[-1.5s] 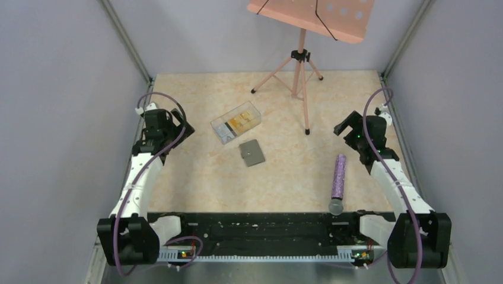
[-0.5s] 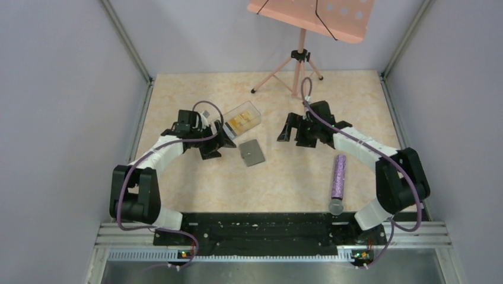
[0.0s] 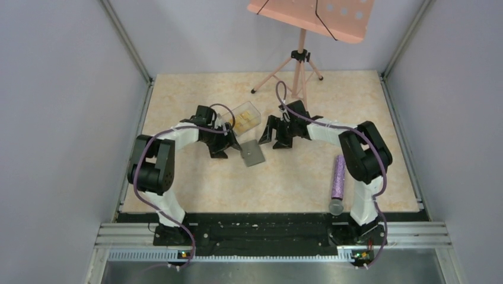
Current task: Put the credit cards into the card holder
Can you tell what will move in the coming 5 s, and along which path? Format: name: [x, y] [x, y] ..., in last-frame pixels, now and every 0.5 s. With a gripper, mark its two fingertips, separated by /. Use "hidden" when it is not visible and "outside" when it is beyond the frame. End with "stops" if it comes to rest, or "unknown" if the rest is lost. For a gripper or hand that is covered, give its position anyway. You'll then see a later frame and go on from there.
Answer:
robot's left gripper: [227, 156]/[240, 149] [224, 144]/[238, 137] [234, 159]/[244, 151] [243, 158]/[249, 152] [234, 159]/[245, 152] [240, 151]/[252, 147] [248, 155]/[253, 153] [249, 156]/[251, 155] [234, 163]/[235, 162] [227, 155]/[240, 150] [239, 149]/[251, 144]
robot's right gripper: [259, 143]/[272, 147] [257, 144]/[269, 149] [253, 147]/[263, 152] [252, 151]/[254, 153] [254, 152]/[254, 152] [257, 153]/[257, 153] [257, 153]/[258, 154] [258, 154]/[258, 154] [261, 146]/[261, 147] stops

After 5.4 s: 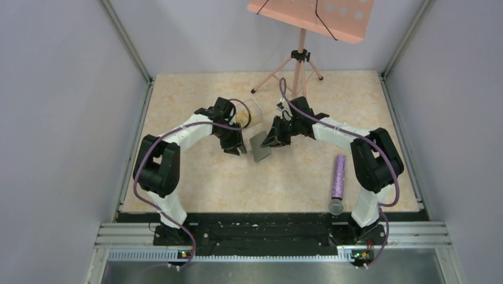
grey card holder: [260, 146] [261, 147] [255, 142] [247, 134] [251, 134] [251, 136] [253, 137] [252, 140] [277, 141] [274, 142] [268, 143]
robot's left gripper: [239, 154]/[246, 152] [244, 153]/[249, 151] [246, 148]/[246, 148] [238, 115]/[238, 115] [236, 115]/[236, 115] [243, 119]/[243, 119] [249, 116]/[249, 116] [239, 115]/[253, 117] [224, 135]/[241, 130] [234, 146]/[245, 141] [240, 142]/[248, 140]
robot's right gripper: [263, 146]/[263, 146] [263, 147]/[264, 147] [262, 144]/[265, 146] [264, 120]/[276, 122] [262, 110]/[274, 111] [249, 125]/[261, 121] [249, 136]/[260, 130] [257, 131]/[257, 131] [286, 135]/[286, 135] [281, 139]/[281, 139] [276, 136]/[276, 136]

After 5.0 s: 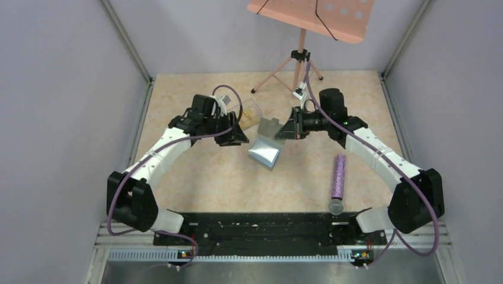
grey card holder: [267, 144] [266, 141] [265, 140] [265, 140] [265, 140] [263, 141] [262, 142] [260, 141] [259, 141] [258, 144] [257, 149]
robot's left gripper: [241, 143]/[248, 141] [241, 148]/[247, 147] [241, 150]/[247, 149] [235, 143]/[244, 141] [240, 147]/[247, 145] [244, 143]/[250, 141] [248, 135]/[257, 132] [254, 136]/[261, 133] [257, 133]/[258, 132] [256, 135]/[256, 135] [255, 141]/[255, 141]
robot's right gripper: [275, 136]/[275, 136] [273, 134]/[273, 134] [272, 133]/[272, 133] [272, 132]/[272, 132] [272, 132]/[272, 132] [272, 132]/[272, 132] [270, 135]/[270, 135] [267, 133]/[267, 133] [266, 132]/[266, 132] [272, 129]/[276, 129] [271, 133]/[275, 132]

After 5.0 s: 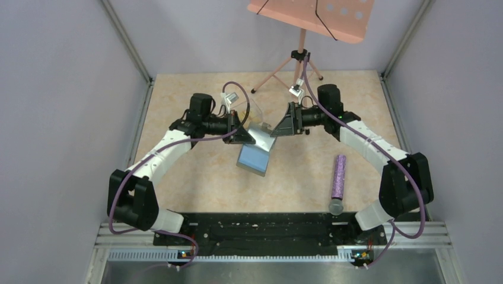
grey card holder: [257, 149] [256, 150] [257, 151] [258, 153] [258, 160] [258, 160] [263, 154] [281, 147] [289, 154] [290, 159] [291, 159]
robot's left gripper: [255, 141]/[255, 141] [256, 141]/[257, 141] [256, 140]/[259, 138] [259, 138]/[259, 138] [262, 145]/[262, 145] [261, 145]/[261, 145] [227, 128]/[246, 129] [219, 134]/[237, 128] [237, 143]/[252, 136] [239, 144]/[254, 137] [253, 155]/[263, 150]
robot's right gripper: [270, 134]/[274, 134] [263, 142]/[263, 142] [264, 145]/[264, 145] [264, 143]/[264, 143] [261, 144]/[262, 144] [264, 154]/[264, 154] [268, 151]/[268, 151] [289, 146]/[289, 146] [293, 153]/[295, 154] [300, 149]/[311, 152] [291, 147]/[294, 147]

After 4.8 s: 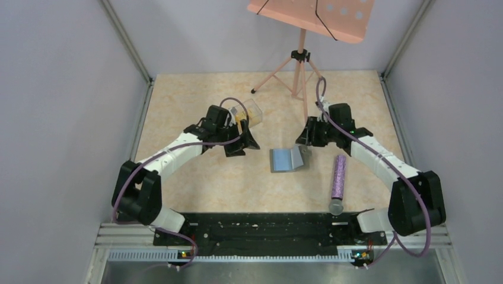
clear plastic box with cards: [238, 120] [238, 120] [238, 120] [238, 120] [238, 120] [238, 120] [238, 120] [238, 120] [234, 124] [232, 144] [234, 151]
robot's left gripper: [245, 153]/[259, 147] [270, 156]/[277, 153] [274, 165]/[277, 164] [273, 165]/[275, 164] [273, 164]/[277, 164] [262, 139]/[270, 136] [214, 136]/[223, 127] [211, 133]/[220, 126] [214, 136]/[214, 136] [209, 154]/[209, 154] [209, 157]/[213, 156]
robot's right gripper: [297, 142]/[303, 142] [296, 154]/[296, 154] [298, 159]/[298, 159] [299, 159]/[300, 159] [303, 157]/[305, 157] [298, 151]/[307, 151] [293, 144]/[305, 143] [293, 144]/[305, 143] [290, 139]/[302, 138] [284, 141]/[295, 141] [279, 143]/[290, 143]

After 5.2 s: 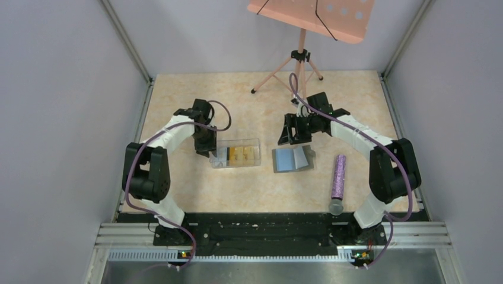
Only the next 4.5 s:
robot's left gripper: [209, 156]/[215, 155] [217, 148]/[225, 146] [226, 155]/[232, 154] [232, 157]/[238, 156] [237, 157]/[244, 156] [240, 158]/[246, 156] [247, 158]/[250, 157] [250, 155]/[250, 155] [243, 157]/[247, 156] [245, 157]/[246, 157]
robot's right gripper: [279, 144]/[290, 143] [272, 143]/[283, 143] [260, 151]/[270, 152] [260, 152]/[264, 152] [259, 152]/[263, 152] [260, 152]/[262, 152] stops

